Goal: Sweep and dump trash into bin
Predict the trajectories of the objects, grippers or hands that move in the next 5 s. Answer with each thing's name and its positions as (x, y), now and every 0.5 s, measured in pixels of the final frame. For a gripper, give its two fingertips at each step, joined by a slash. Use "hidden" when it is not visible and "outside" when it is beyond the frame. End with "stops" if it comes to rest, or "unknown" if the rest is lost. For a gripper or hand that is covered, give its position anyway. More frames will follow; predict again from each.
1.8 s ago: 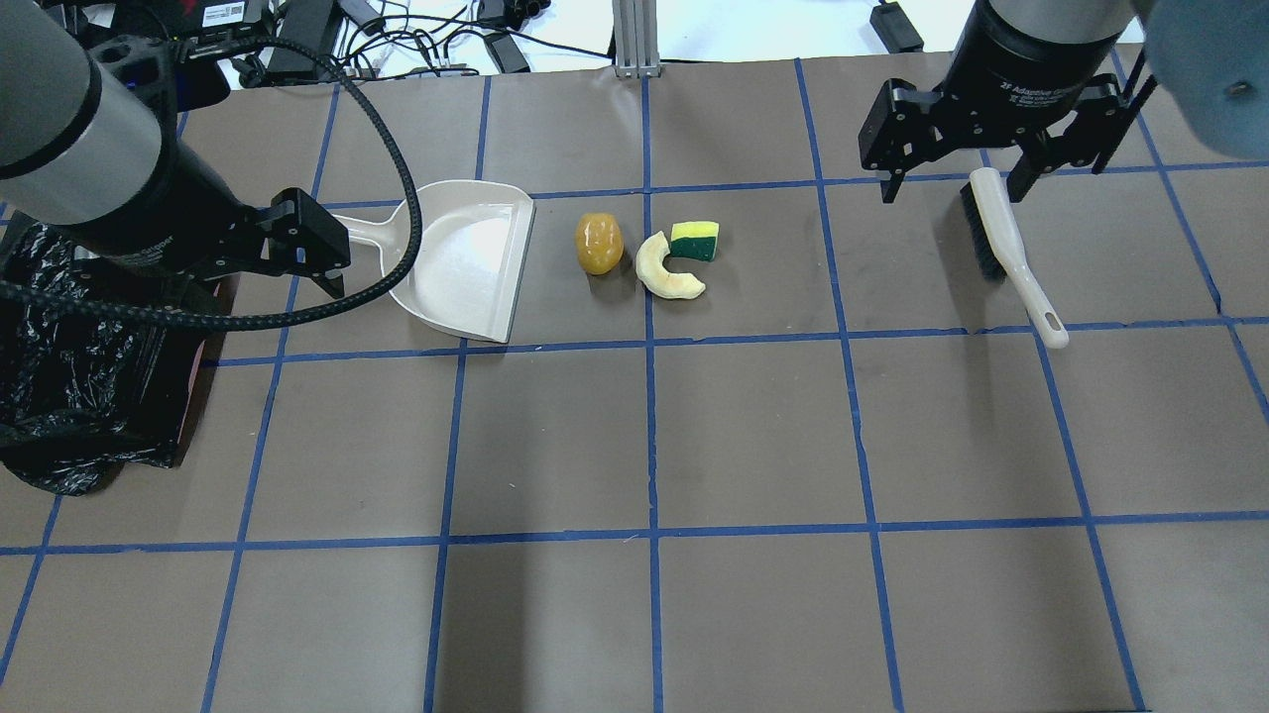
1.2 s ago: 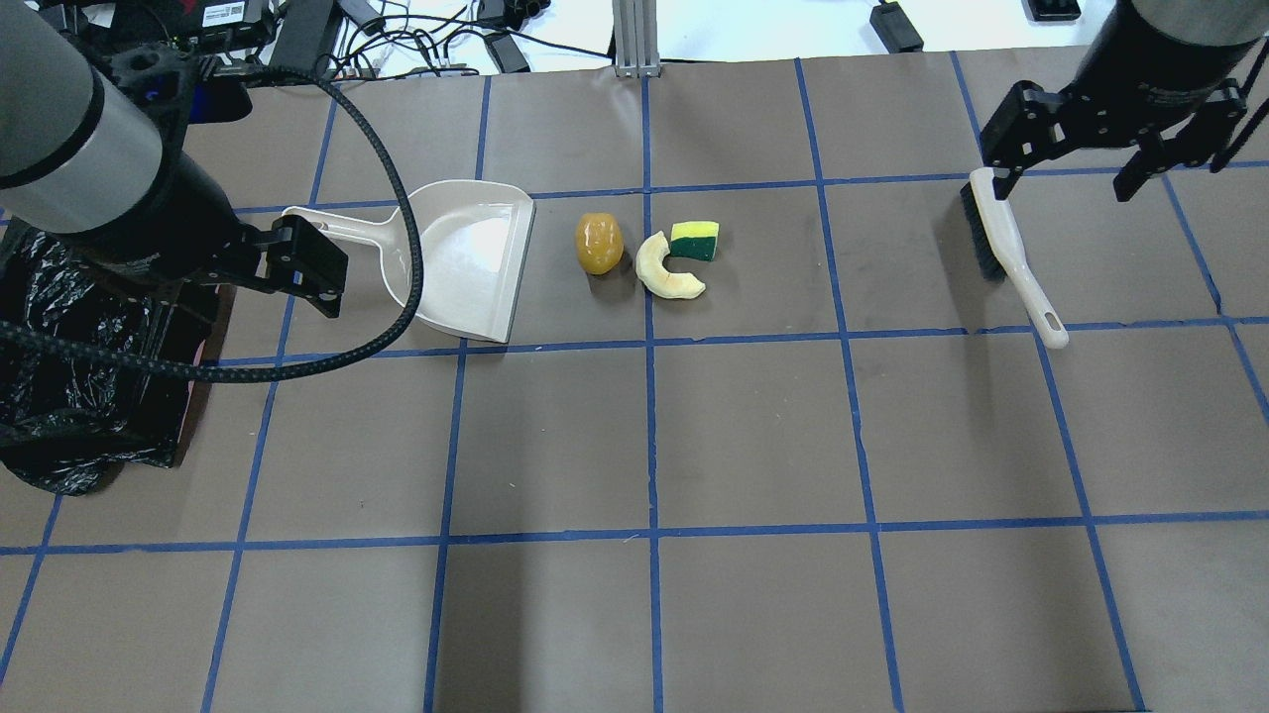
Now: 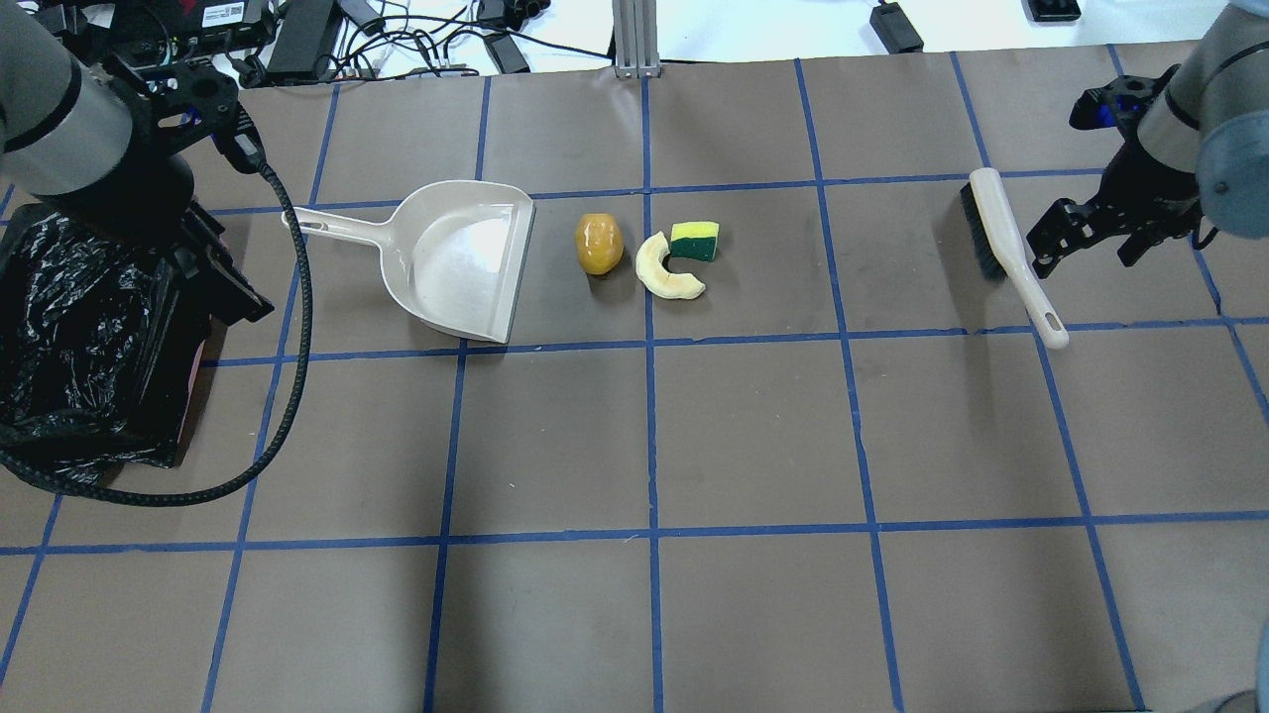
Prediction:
white hand brush with black bristles: (1007, 248) (1007, 248) (1007, 248) (1007, 248) (1007, 248) (1002, 243) (983, 228) (959, 214) (866, 220) (814, 230) (751, 256)
robot's left gripper: (225, 225)/(262, 301) (258, 166)/(256, 245) (291, 147)/(275, 214) (302, 171)/(286, 230) (298, 187)/(283, 244) (312, 187)/(299, 242) (314, 190)/(301, 243) (317, 193)/(305, 245) (325, 196)/(313, 247) (330, 200)/(318, 250) (334, 206)/(323, 252)
robot's right gripper: (1038, 273)/(1116, 262) (1016, 297)/(1089, 289) (1004, 322)/(1070, 318) (1008, 319)/(1066, 317) (1015, 319)/(1054, 318) (1022, 317)/(1047, 316) (1025, 308)/(1046, 307) (972, 283)/(993, 283) (868, 286)/(888, 288) (793, 303)/(814, 304) (746, 326)/(766, 328)

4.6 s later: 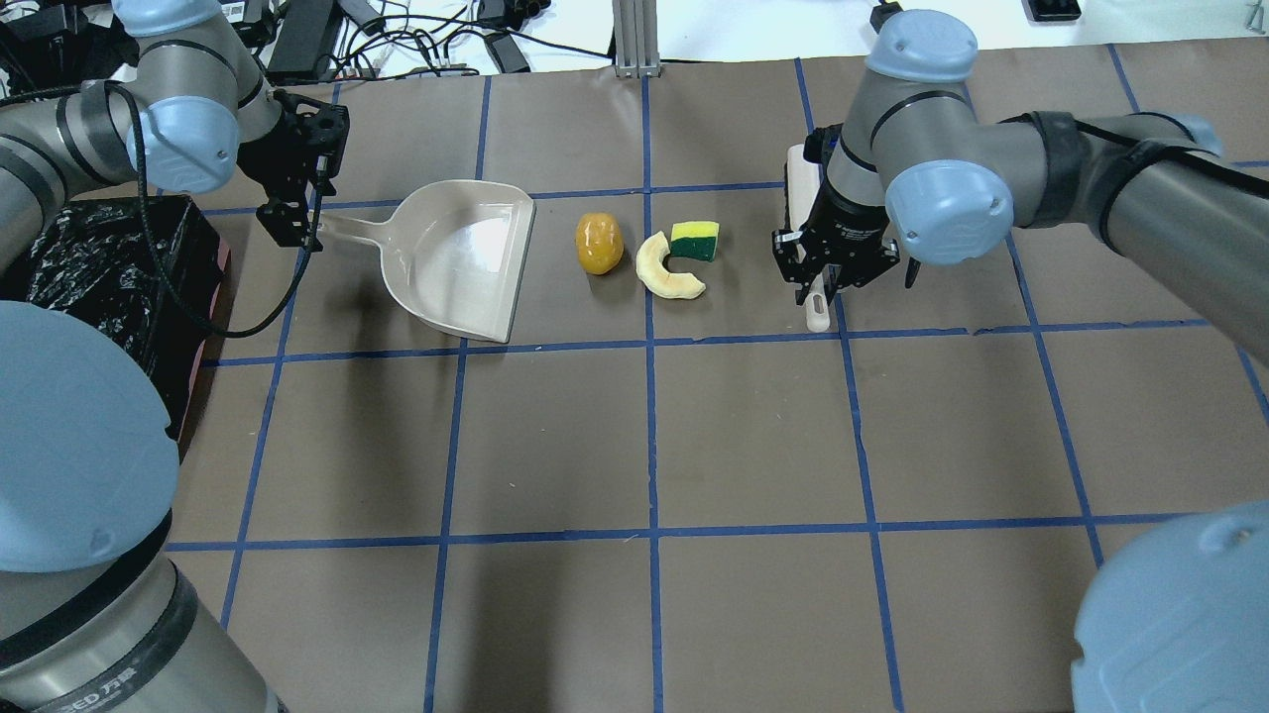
white hand brush with black bristles: (807, 232) (746, 258) (710, 273) (653, 268) (600, 257) (561, 255) (523, 257) (492, 256) (462, 248) (474, 233) (531, 217)
yellow-brown potato: (599, 244) (599, 244) (597, 243) (563, 236) (523, 221) (501, 212) (473, 214) (466, 214) hidden hidden (456, 209)
pale curved bread piece: (664, 271) (663, 271) (652, 269) (605, 267) (557, 259) (526, 258) (448, 277) (437, 279) hidden hidden (439, 276)
yellow and green sponge: (694, 240) (692, 239) (679, 238) (631, 236) (587, 232) hidden hidden hidden hidden (507, 247) (516, 251)
robot's right gripper: (785, 306)/(806, 307) (740, 330)/(761, 332) (702, 345)/(722, 348) (644, 340)/(664, 344) (584, 326)/(603, 332) (541, 325)/(560, 331) (500, 323)/(519, 330) (459, 319)/(478, 327) (428, 303)/(448, 313) (414, 286)/(435, 298) (512, 273)/(532, 284)

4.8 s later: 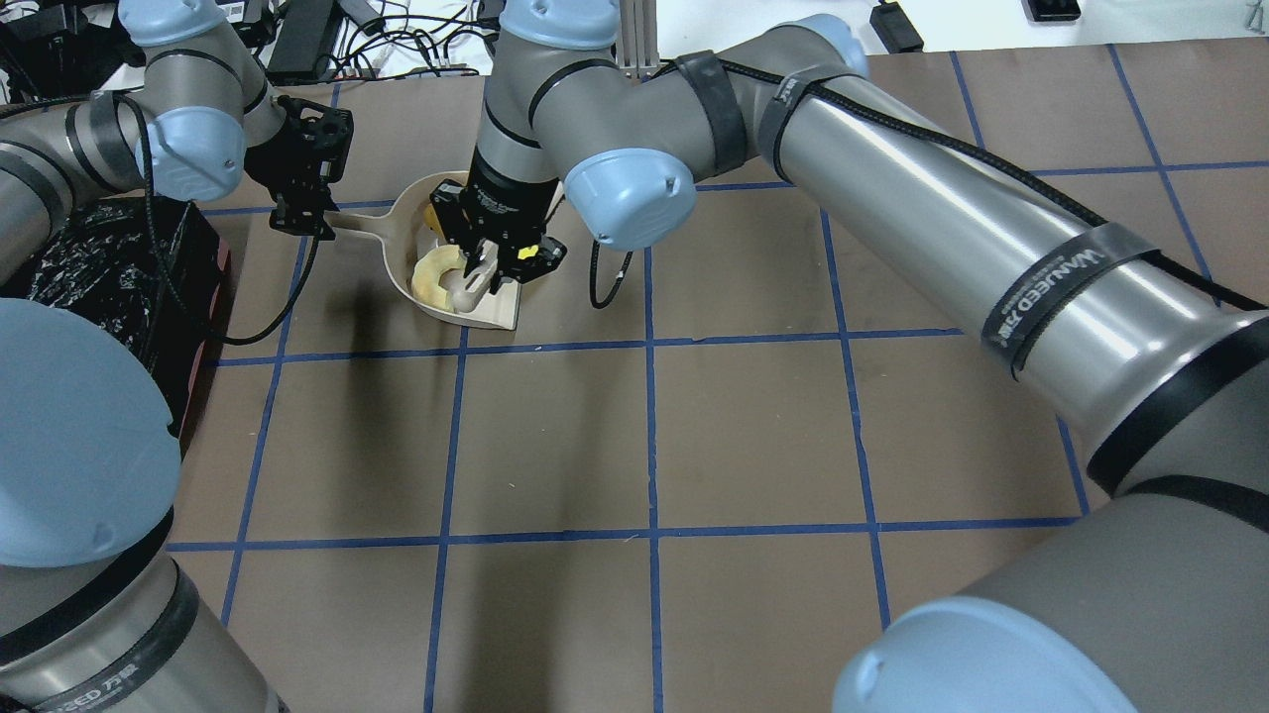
white hand brush with black bristles: (506, 218) (590, 215) (638, 215) (664, 216) (680, 220) (626, 242) (573, 263) (529, 269) (489, 264) (454, 261) (420, 261)
yellow and green sponge: (515, 252) (517, 250) (517, 251) (516, 253) (515, 255) (514, 253) (512, 250) hidden hidden hidden (470, 262)
robot's right gripper: (473, 277)/(493, 288) (578, 271)/(599, 280) (619, 291)/(640, 298) (670, 283)/(691, 287) (671, 287)/(692, 292) (621, 309)/(641, 315) (550, 333)/(569, 340) (501, 342)/(520, 350) (460, 330)/(478, 340) (415, 313)/(433, 326) (371, 306)/(390, 321)

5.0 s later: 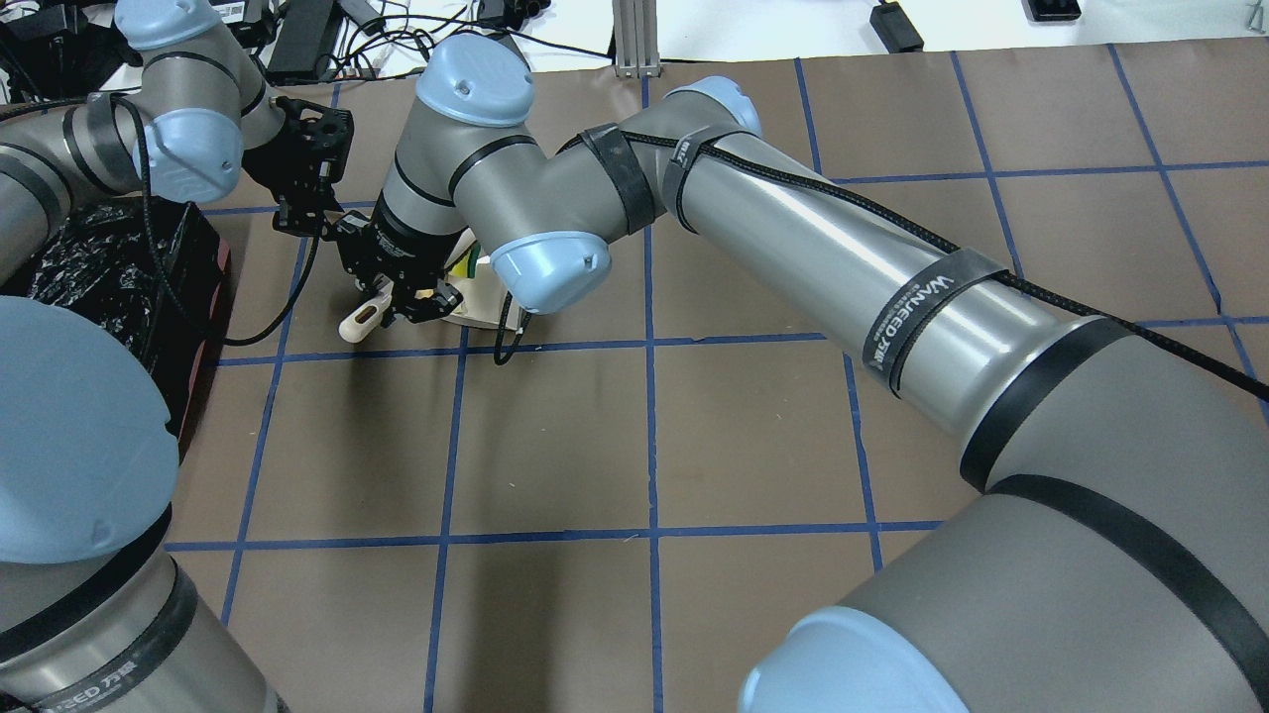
beige dustpan: (452, 246) (452, 246) (450, 245) (419, 240) (333, 259) (166, 298) (38, 316) (4, 300) (4, 291) (8, 286) (13, 275)
white hand brush with black bristles: (420, 261) (392, 258) (409, 239) (524, 226) (700, 199) (868, 197) (994, 202) (1025, 219) (1017, 229) stops
yellow-brown potato: hidden hidden hidden (418, 202) (347, 220) (194, 249) (59, 264) (4, 266) (6, 277) (13, 280) (21, 271)
pale curved bread piece: (442, 275) (442, 275) (440, 275) (406, 272) (316, 295) (140, 334) (14, 341) hidden hidden hidden hidden
yellow and green sponge: (470, 261) (477, 270) (476, 267) (449, 261) (364, 279) (199, 315) (51, 337) (0, 353) hidden hidden hidden
robot's left gripper: (339, 219)/(334, 239) (339, 219)/(334, 239) (337, 218)/(332, 238) (307, 218)/(303, 239) (222, 232)/(214, 253) (43, 253)/(27, 277) outside outside outside outside outside
robot's right gripper: (372, 307)/(391, 321) (329, 298)/(348, 314) (356, 285)/(374, 301) (469, 287)/(490, 299) (668, 263)/(691, 269) (861, 265)/(885, 265) (1010, 273)/(1034, 273) (1042, 293)/(1064, 292) (1036, 302)/(1058, 301) stops

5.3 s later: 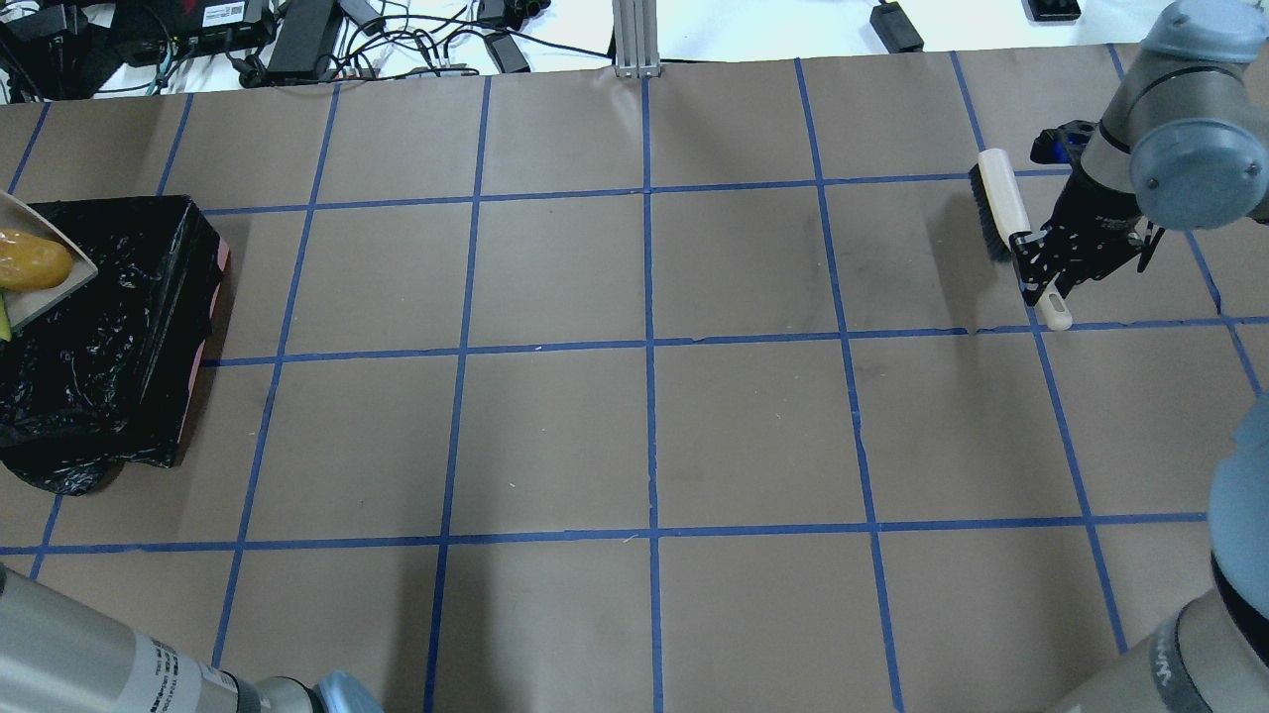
beige dustpan: (16, 267) (15, 265) (14, 263) (12, 257) (10, 254) (45, 252) (105, 243) (244, 207) (335, 196) (373, 203) (391, 206)
white hand brush with black bristles: (1013, 230) (1016, 243) (1018, 257) stops
pale curved bread piece: hidden hidden (77, 404) (84, 396) (114, 360) stops
yellow and green sponge: (2, 317) (26, 328) (50, 339) (61, 345) (61, 345) hidden hidden (61, 345) stops
robot's left gripper: outside outside outside outside outside outside outside (130, 117)/(117, 142) (207, 159)/(200, 183) (238, 185)/(235, 207) (264, 196)/(263, 217)
robot's right gripper: (1031, 299)/(1053, 298) (1026, 295)/(1063, 294) (1022, 283)/(1076, 282) (1045, 231)/(1128, 226) (1075, 172)/(1177, 171) (962, 163)/(1069, 165) (893, 182)/(995, 185) (862, 178)/(963, 185) (881, 188)/(985, 192) (885, 201)/(990, 204) (886, 203)/(990, 207)

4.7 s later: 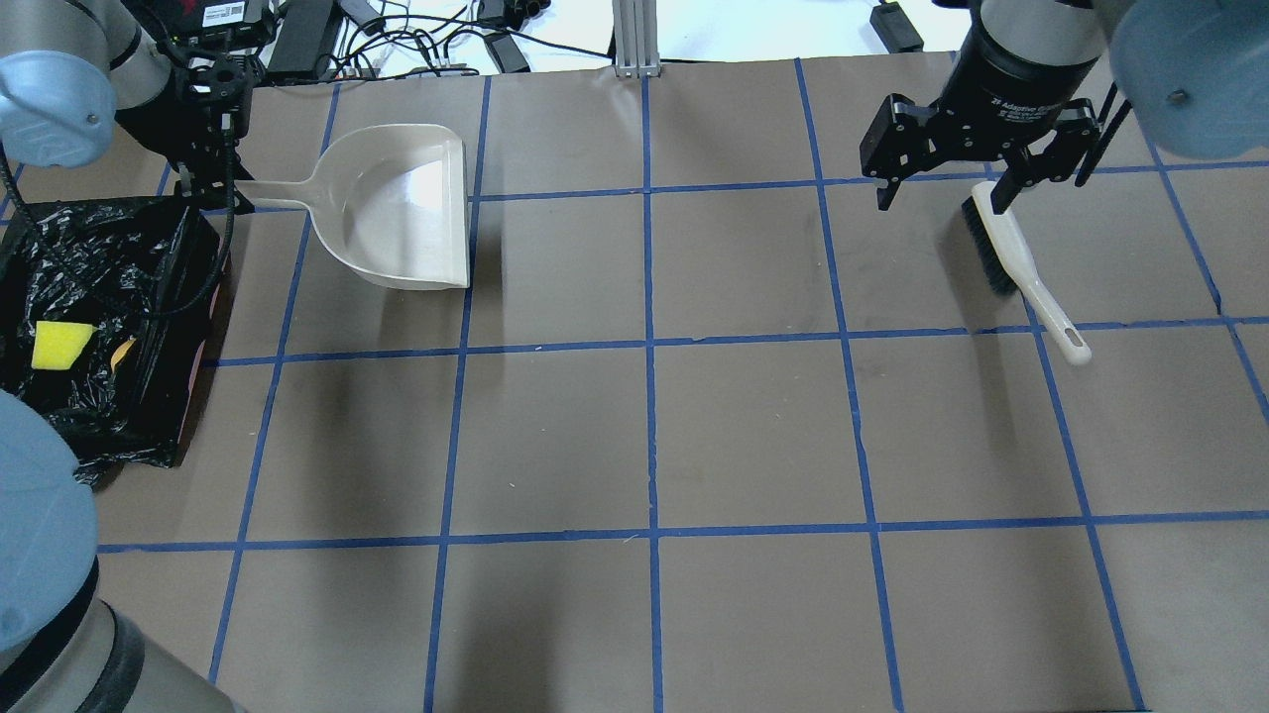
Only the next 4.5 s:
beige dustpan: (383, 204) (397, 208) (424, 215) (443, 233) (448, 242) stops
robot's left gripper: (252, 190)/(250, 212) (271, 199)/(271, 220) (302, 196)/(300, 217) (328, 201)/(323, 221) (338, 214)/(333, 235) (332, 169)/(321, 228) (302, 121)/(301, 187) (291, 103)/(324, 166) (275, 177)/(349, 213) (255, 249)/(350, 261)

